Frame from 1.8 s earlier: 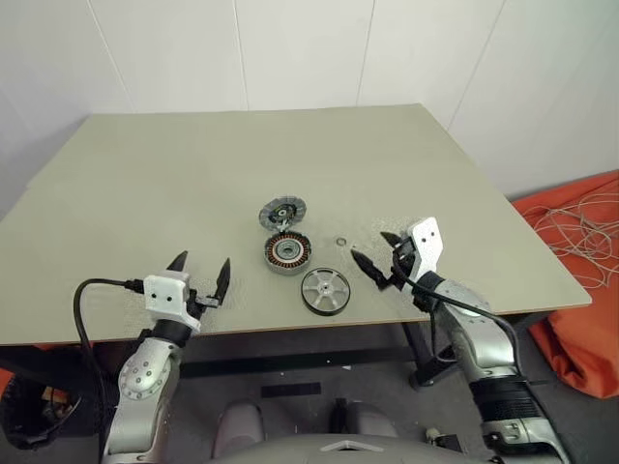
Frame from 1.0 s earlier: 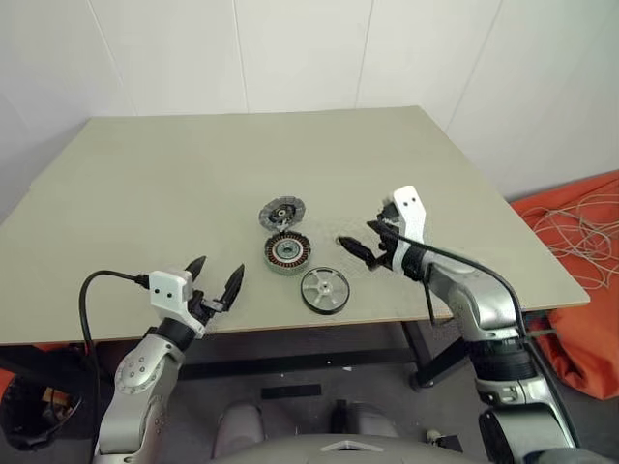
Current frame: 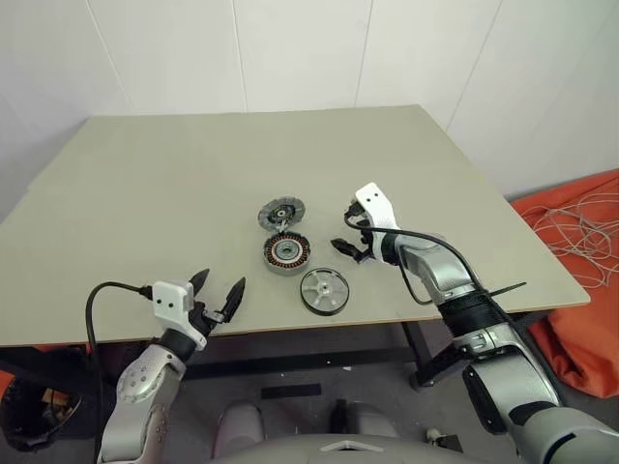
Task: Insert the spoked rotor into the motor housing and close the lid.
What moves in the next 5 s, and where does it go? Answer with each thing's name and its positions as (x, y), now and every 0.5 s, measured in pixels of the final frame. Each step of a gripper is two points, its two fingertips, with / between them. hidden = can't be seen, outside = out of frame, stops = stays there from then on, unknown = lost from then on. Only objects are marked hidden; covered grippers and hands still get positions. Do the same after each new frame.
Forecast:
small metal ring: hidden hidden (340, 242) (337, 238) (305, 238) (285, 239) (282, 245) (284, 249) stops
right gripper: (330, 242)/(352, 223) (327, 245)/(349, 227) (329, 246)/(341, 235) (331, 240)/(337, 235) (301, 240)/(306, 235) (281, 242)/(286, 236) (277, 247)/(282, 242) (278, 250)/(284, 244) (279, 247)/(284, 242) (279, 243)/(284, 239) (281, 247)/(285, 244)

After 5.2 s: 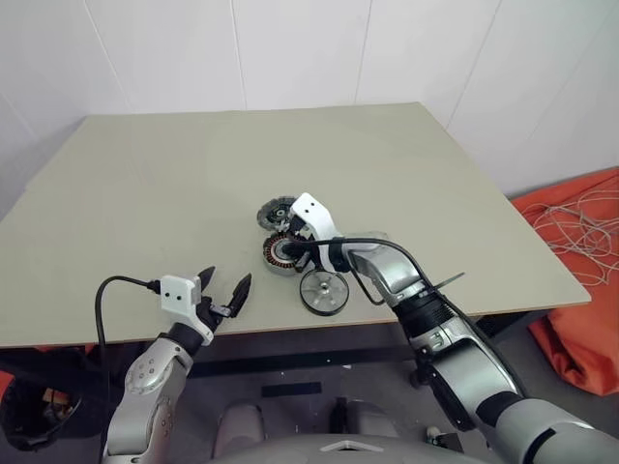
left gripper: (215, 266)/(251, 273) (215, 266)/(251, 273) (215, 267)/(251, 274) (216, 268)/(251, 275) (216, 268)/(251, 275) (216, 269)/(251, 276) (216, 268)/(251, 275) (216, 268)/(252, 275) (218, 268)/(254, 276) (222, 270)/(256, 278) (231, 278)/(263, 291)
right gripper: (281, 249)/(285, 246) (283, 249)/(287, 246) (277, 249)/(282, 245) (280, 243)/(284, 240) (277, 241)/(281, 238) (272, 243)/(277, 240) (276, 250)/(281, 246) (297, 243)/(300, 240) (334, 243)/(337, 241) (367, 279)/(368, 277) (348, 276)/(351, 274)

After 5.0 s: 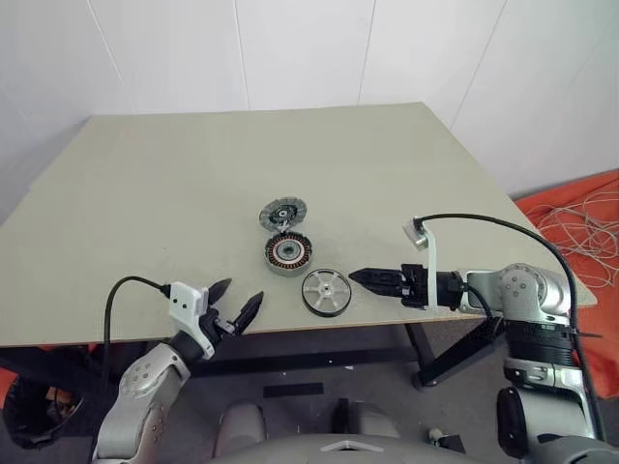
spoked rotor: (325, 291) (325, 291) (325, 291) (325, 291) (317, 285) (303, 266) (290, 247) (286, 244) (286, 246) (286, 248) (287, 251)
right gripper: (348, 276)/(351, 274) (339, 276)/(342, 275) (338, 280)/(341, 278) (337, 283)/(340, 281) (334, 281)/(336, 279) (321, 263)/(324, 261) (309, 245)/(311, 242) (305, 242)/(305, 236) (305, 247)/(301, 235) (306, 251)/(298, 233) (318, 244)/(314, 232)

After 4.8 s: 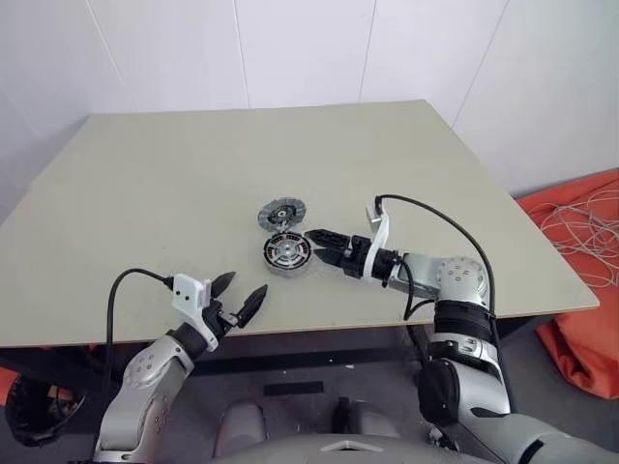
spoked rotor: (287, 251) (287, 251) (287, 251) (287, 251) (287, 251) (287, 251) (287, 251) (287, 251) (288, 251) (290, 252) (309, 254)
motor housing with copper coils: (287, 253) (287, 253) (287, 253) (287, 253) (287, 253) (287, 253) (287, 253) (287, 253) (288, 253) (290, 255) (309, 257)
grey hinged motor lid: (281, 214) (281, 214) (281, 214) (281, 214) (281, 214) (281, 214) (281, 214) (281, 214) (283, 214) (290, 214) (316, 215)
right gripper: (313, 251)/(305, 233) (326, 233)/(328, 231) (291, 243)/(294, 241) (278, 246)/(280, 243) (282, 248)/(285, 246) (289, 267)/(295, 246) (294, 288)/(302, 249) (297, 294)/(302, 254) (299, 287)/(302, 253) (295, 275)/(298, 254) (308, 272)/(310, 253)

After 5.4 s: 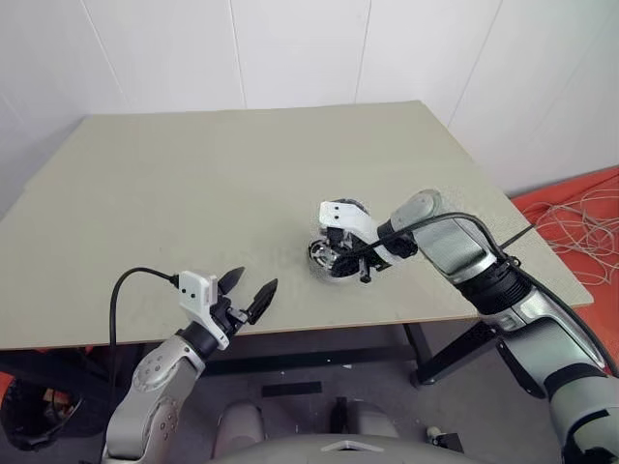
spoked rotor: (332, 255) (330, 257) (330, 257) (330, 257) (330, 257) (330, 254) (330, 255) (331, 255) (331, 254) (322, 252) (314, 250)
motor housing with copper coils: (332, 259) (330, 261) (330, 261) (330, 261) (330, 261) (330, 258) (330, 258) (331, 259) (331, 258) (322, 256) (314, 254)
grey hinged motor lid: (346, 216) hidden hidden hidden hidden (348, 228) (350, 227) (352, 227) (355, 224) (349, 224) (344, 224)
right gripper: (329, 274)/(328, 250) (316, 264)/(317, 247) (302, 249)/(305, 242) (293, 255)/(300, 245) (304, 272)/(311, 256) (339, 290)/(338, 266) (343, 285)/(341, 265) (347, 280)/(344, 265) (343, 275)/(342, 262) (328, 273)/(328, 258) (313, 271)/(313, 255)

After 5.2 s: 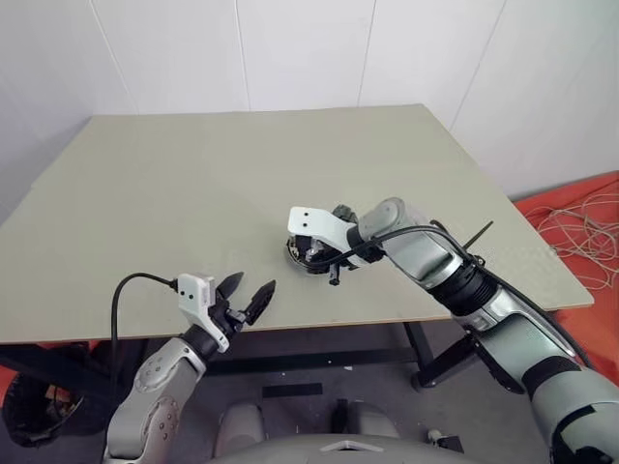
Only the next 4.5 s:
spoked rotor: (310, 249) (308, 253) (302, 256) (297, 258) (297, 258) (297, 258) (297, 258) (297, 258) hidden hidden
motor housing with copper coils: (310, 253) (308, 257) (302, 260) (297, 262) stops
grey hinged motor lid: (341, 224) (339, 228) (334, 231) (327, 236) (327, 236) (327, 236) (313, 239) (304, 249) (298, 257) (297, 259)
right gripper: (307, 271)/(308, 253) (304, 273)/(305, 256) (297, 273)/(298, 258) (271, 269)/(275, 257) (317, 235)/(319, 226) (351, 231)/(352, 223) (316, 232)/(318, 223) (295, 244)/(298, 235) (284, 253)/(288, 246) (279, 244)/(293, 222)

